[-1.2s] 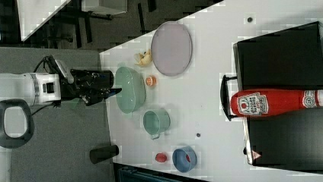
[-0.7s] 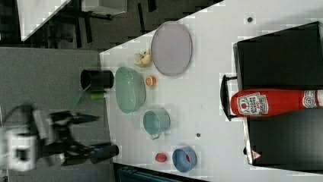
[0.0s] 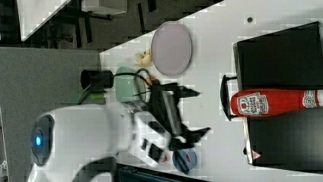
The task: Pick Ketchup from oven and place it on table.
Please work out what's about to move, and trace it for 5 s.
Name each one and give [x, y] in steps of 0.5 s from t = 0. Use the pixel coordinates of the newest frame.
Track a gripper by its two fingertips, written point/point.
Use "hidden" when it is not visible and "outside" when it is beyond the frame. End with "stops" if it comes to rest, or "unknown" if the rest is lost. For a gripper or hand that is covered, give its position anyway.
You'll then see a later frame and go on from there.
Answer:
red ketchup bottle: [275, 102] [275, 102] [278, 105] [247, 100] [191, 89] [135, 78] [127, 77] [158, 83] [189, 89] [199, 93] [199, 95]
robot gripper: [200, 94]/[210, 129] [230, 92]/[235, 128] [251, 93]/[253, 124] [225, 91]/[229, 115] [175, 84]/[182, 105] [125, 77]/[136, 95] [120, 78]/[132, 94] [150, 85]/[161, 99] [180, 91]/[191, 104] [162, 81]/[173, 96] [132, 71]/[145, 89]

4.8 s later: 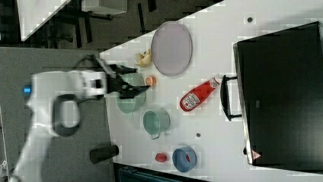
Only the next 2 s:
robot gripper: [138, 70]/[150, 86] [124, 72]/[137, 92] [111, 74]/[125, 98] [108, 75]/[123, 98] [107, 75]/[121, 99]

